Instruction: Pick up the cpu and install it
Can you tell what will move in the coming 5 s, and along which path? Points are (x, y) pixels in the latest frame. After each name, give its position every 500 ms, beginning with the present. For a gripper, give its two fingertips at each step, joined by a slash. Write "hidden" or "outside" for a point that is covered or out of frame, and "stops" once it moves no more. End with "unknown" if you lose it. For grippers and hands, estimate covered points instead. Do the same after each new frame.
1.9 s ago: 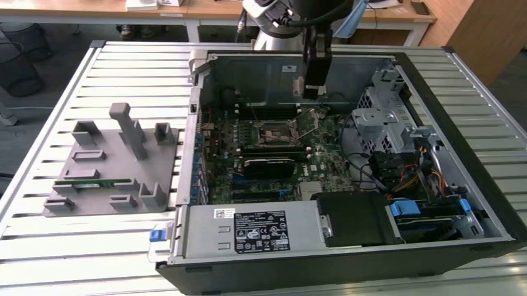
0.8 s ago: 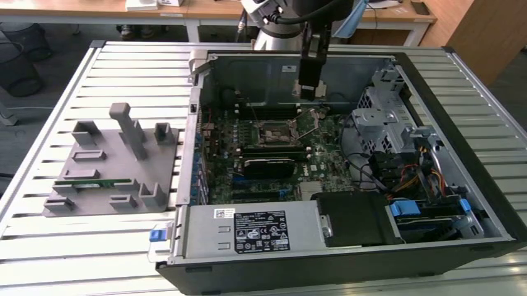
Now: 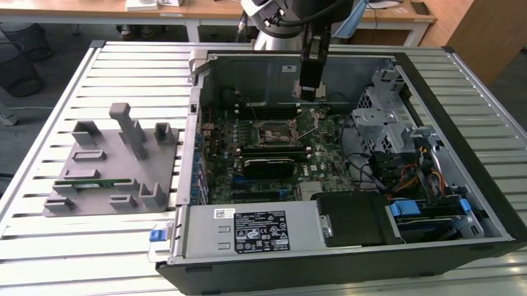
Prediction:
square silver CPU: (309, 90) (308, 92) (306, 94) (305, 96) (303, 97) (300, 99) (296, 100) (293, 101) (291, 103) (290, 105) (290, 107)
gripper: (306, 103)/(309, 86) (307, 104)/(308, 87) (308, 105)/(306, 88) (305, 108)/(303, 91) (305, 112)/(301, 94) (301, 113)/(297, 96) (297, 113)/(293, 96) (295, 114)/(291, 97) (293, 115)/(289, 98) (292, 118)/(288, 101) (291, 120)/(288, 103)

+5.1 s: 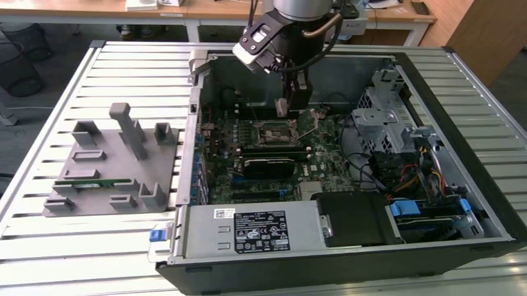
square silver CPU: (290, 108) (290, 109) (289, 110) (289, 112) (289, 113) (289, 114) (288, 115) stops
gripper: (291, 120)/(288, 103) (290, 122)/(287, 105) (290, 124)/(287, 107) (290, 125)/(286, 109) (290, 126)/(286, 110) (289, 128)/(286, 111) (289, 129)/(286, 112) stops

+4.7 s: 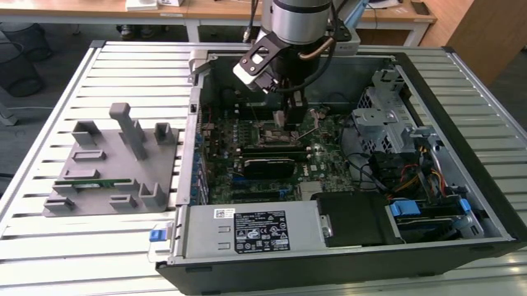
gripper: (288, 132)/(285, 115) (288, 133)/(285, 117) (288, 134)/(284, 118) (287, 136)/(284, 119) (286, 137)/(283, 120) (285, 136)/(282, 120) (284, 135)/(281, 119) (282, 135)/(279, 119) (281, 133)/(278, 118) (280, 135)/(278, 120) (279, 138)/(277, 123)

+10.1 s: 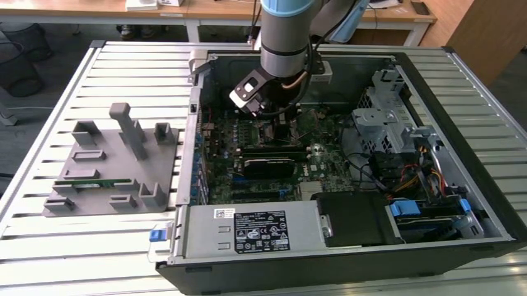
gripper: (277, 144)/(275, 127) (277, 144)/(274, 127) (277, 144)/(274, 127) (277, 142)/(275, 125) (277, 139)/(275, 124) (277, 135)/(276, 127) (276, 133)/(276, 132) (276, 133)/(276, 132) stops

